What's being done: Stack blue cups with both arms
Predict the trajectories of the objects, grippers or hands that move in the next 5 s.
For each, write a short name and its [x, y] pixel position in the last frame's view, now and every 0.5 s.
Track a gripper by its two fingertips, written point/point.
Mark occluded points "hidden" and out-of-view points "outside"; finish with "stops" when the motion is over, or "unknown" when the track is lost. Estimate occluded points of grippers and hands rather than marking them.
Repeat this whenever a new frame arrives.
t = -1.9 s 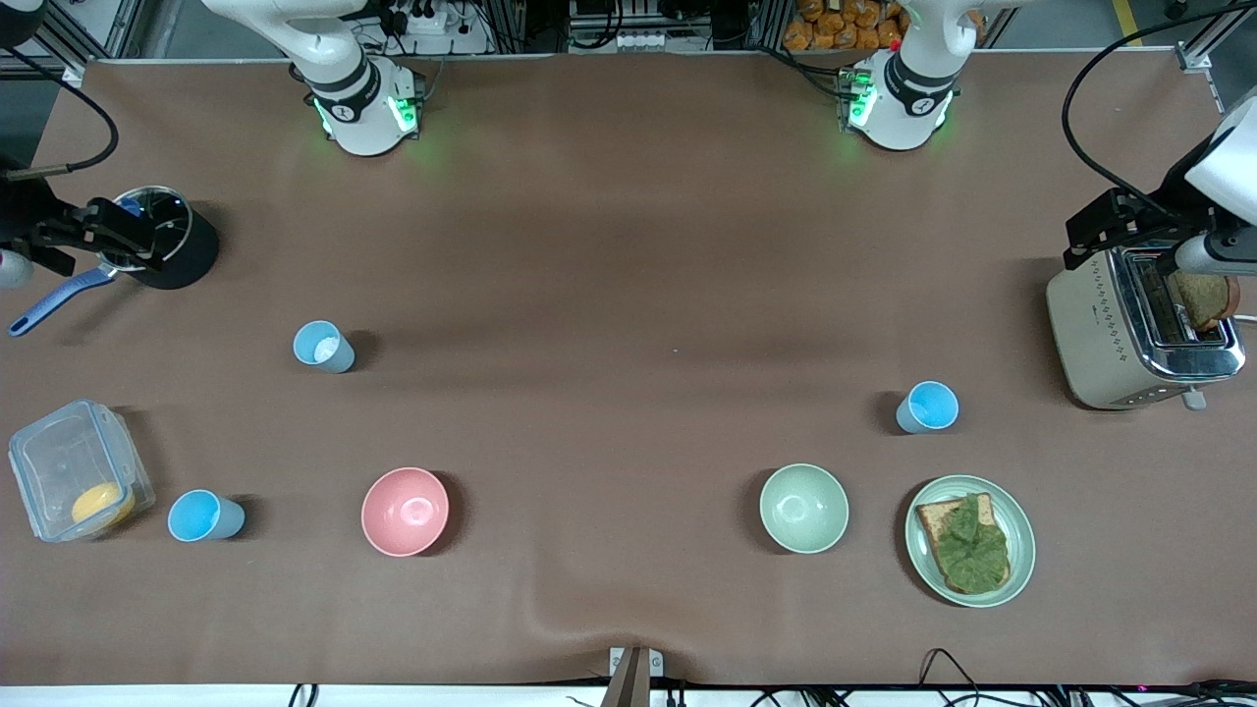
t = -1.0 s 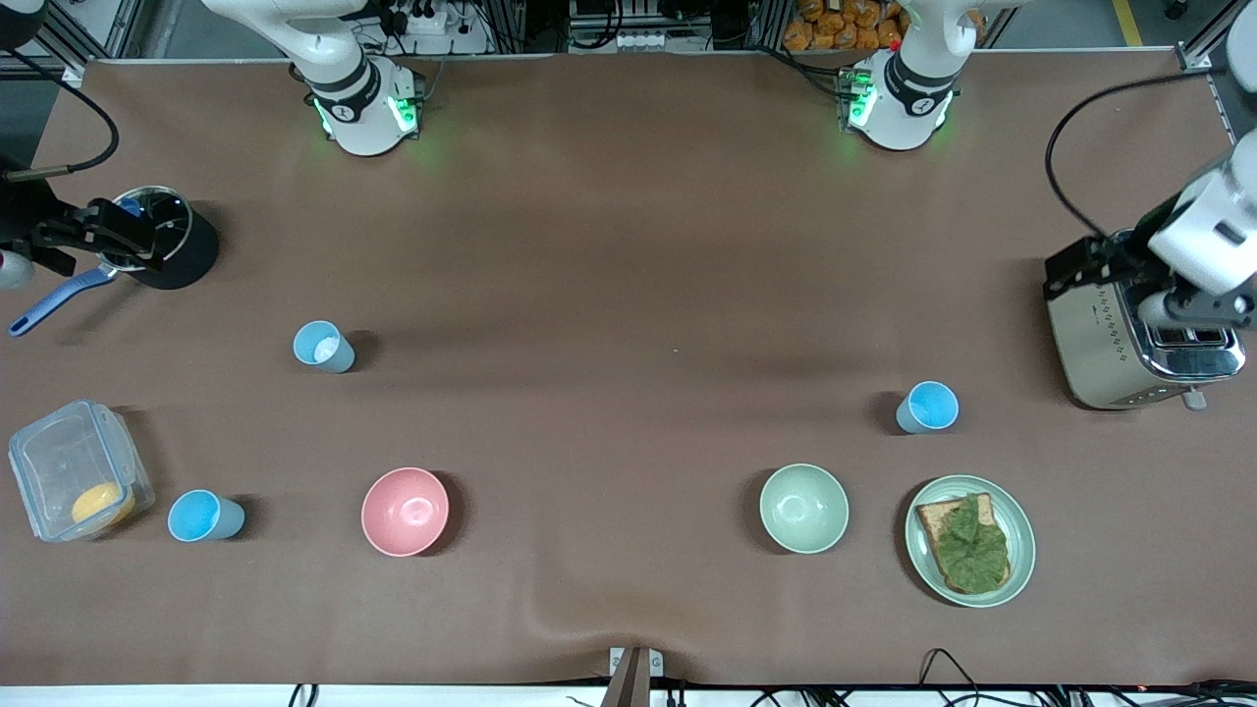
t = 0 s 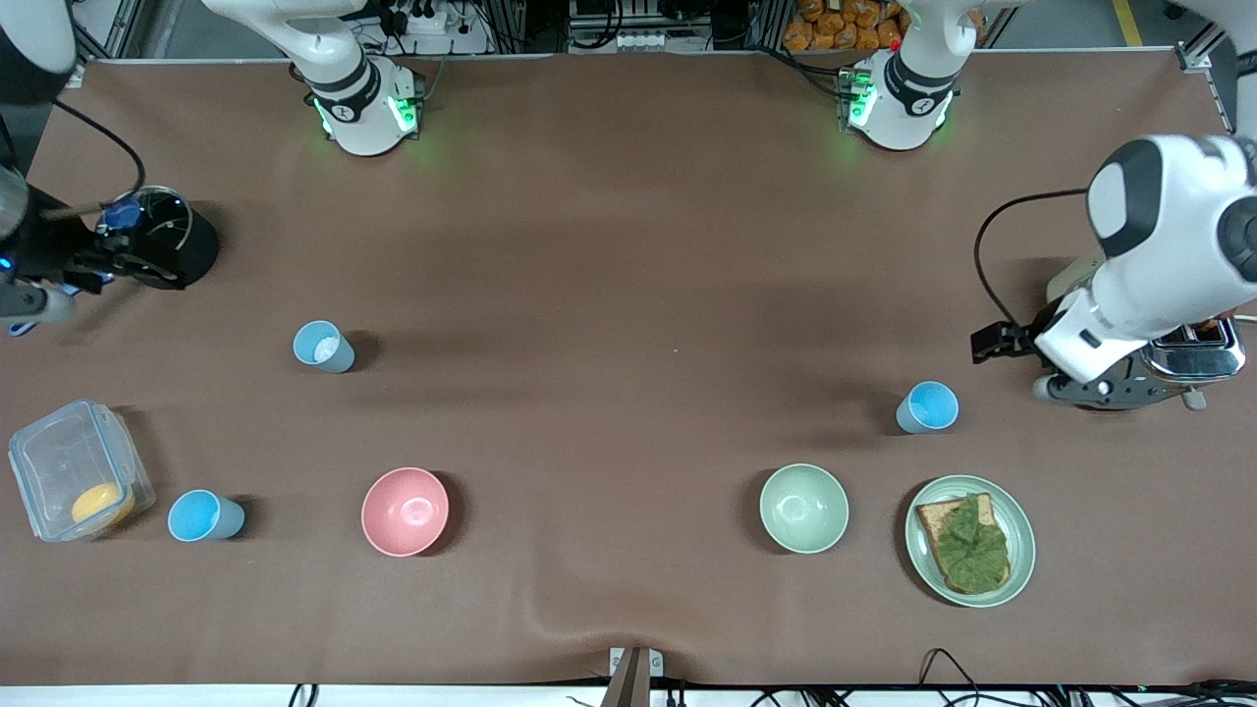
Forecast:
pale blue cup: [322, 346] [322, 346] [322, 346] [322, 346] [322, 346] [322, 346] [342, 348] [410, 345] [473, 340] hidden hidden
bright blue cup: [927, 407] [927, 407] [927, 407] [927, 407] [927, 407] [929, 409] [933, 416] [927, 421] [894, 420] [836, 411] [783, 401]
robot's left gripper: [977, 360]/[1040, 363] [960, 376]/[1020, 379] [943, 388]/[999, 391] [932, 401]/[987, 404] [928, 407]/[976, 410] [948, 416]/[957, 416] [952, 423]/[954, 423] [956, 429]/[958, 429] [917, 427]/[919, 426] [848, 411]/[850, 410] [793, 401]/[795, 401]
robot's right gripper: [106, 288]/[183, 283] [196, 320]/[266, 310] [268, 345]/[330, 334] [301, 348]/[356, 338] [310, 353]/[362, 346] [331, 351]/[361, 346] [347, 347]/[349, 347] [418, 338]/[419, 338] [534, 321]/[535, 321] [571, 331]/[573, 331] [578, 340]/[580, 340]

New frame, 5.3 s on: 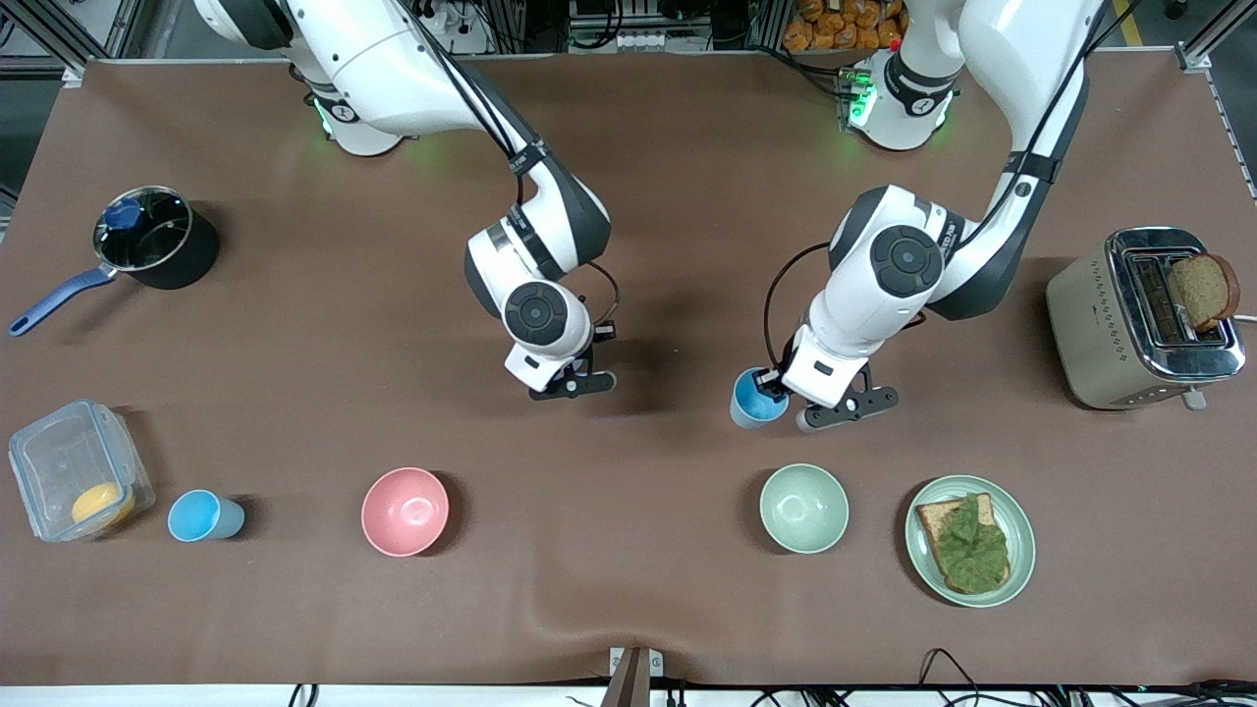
bright blue cup: [758, 397] [749, 394] [676, 357] [599, 327] [566, 327] [560, 333] stops
robot's left gripper: [775, 398]/[777, 397] [767, 395]/[769, 395] [698, 359]/[700, 358] [613, 318]/[615, 317] [585, 324]/[587, 324] [578, 327]/[580, 326] [563, 341]/[596, 333] [719, 385]/[778, 355] [917, 381]/[993, 365] [990, 351]/[1069, 341] [1032, 315]/[1112, 306]
robot's right gripper: [576, 340]/[587, 338] [556, 343]/[605, 335] [479, 352]/[539, 347] [363, 360]/[426, 358] [257, 360]/[325, 364] [143, 296]/[212, 306] [110, 256]/[181, 264] [91, 269]/[167, 275] [80, 279]/[159, 284] stops

